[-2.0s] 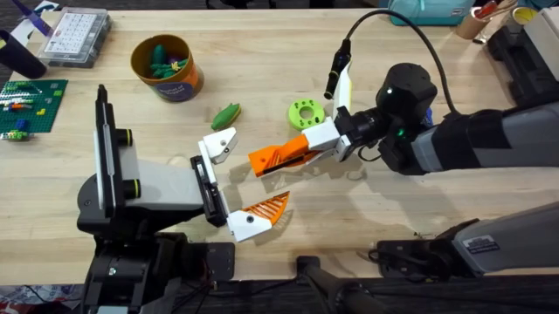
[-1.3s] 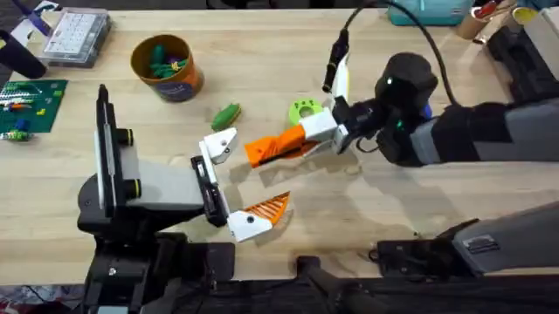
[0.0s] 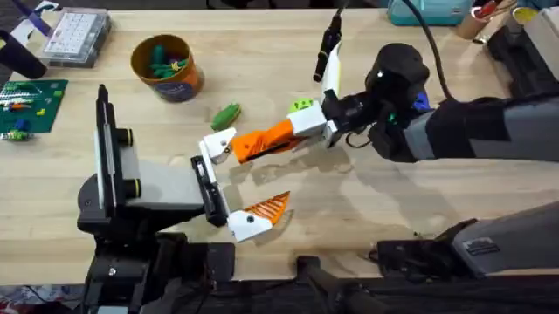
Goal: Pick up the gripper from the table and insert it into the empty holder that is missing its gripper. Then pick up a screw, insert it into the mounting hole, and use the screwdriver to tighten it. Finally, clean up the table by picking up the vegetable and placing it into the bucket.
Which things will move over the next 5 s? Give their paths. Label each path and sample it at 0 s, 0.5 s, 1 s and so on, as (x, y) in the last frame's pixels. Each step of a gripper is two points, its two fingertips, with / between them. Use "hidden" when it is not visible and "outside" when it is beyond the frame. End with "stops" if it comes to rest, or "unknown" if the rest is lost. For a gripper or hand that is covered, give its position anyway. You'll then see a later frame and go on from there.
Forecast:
orange gripper finger: (255, 145) (252, 146) (250, 147) (246, 147) (241, 146) (240, 146) (238, 145) (236, 143) stops
robot's right gripper: (267, 144)/(267, 144) (267, 145)/(267, 145) (261, 148)/(261, 148) (260, 144)/(260, 144) (251, 145)/(251, 145) (251, 145)/(251, 145) (250, 140)/(250, 140) (248, 139)/(248, 139) (243, 141)/(243, 141) stops

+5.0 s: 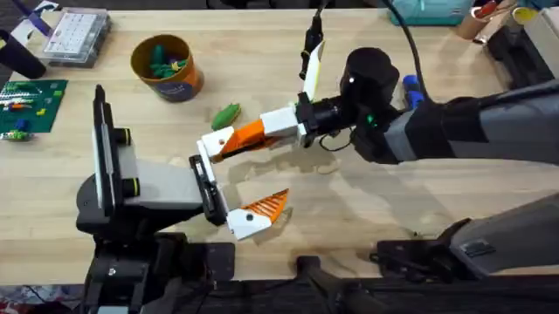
robot's right gripper: (241, 141)/(241, 141) (241, 140)/(241, 140) (231, 125)/(241, 141) (230, 123)/(241, 140) (236, 122)/(245, 140) (256, 117)/(256, 131) (261, 129)/(264, 146) (256, 136)/(259, 149) (258, 142)/(258, 142) stops

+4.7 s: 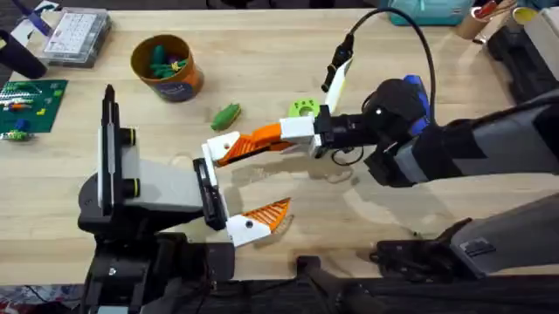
robot's right gripper: (256, 140)/(256, 140) (255, 138)/(255, 138) (259, 133)/(259, 133) (253, 135)/(253, 135) (249, 129)/(253, 142) (256, 128)/(260, 146) (253, 142)/(257, 158) (252, 139)/(255, 155) (254, 147)/(254, 148) stops

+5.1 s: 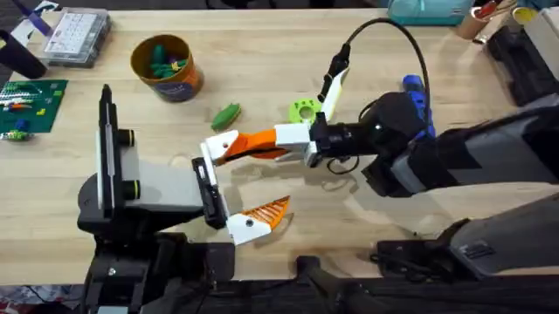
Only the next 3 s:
robot's right gripper: (250, 146)/(250, 146) (250, 145)/(250, 145) (248, 145)/(248, 145) (248, 144)/(249, 148) (244, 140)/(248, 155) (256, 128)/(259, 149) (309, 72)/(303, 100)

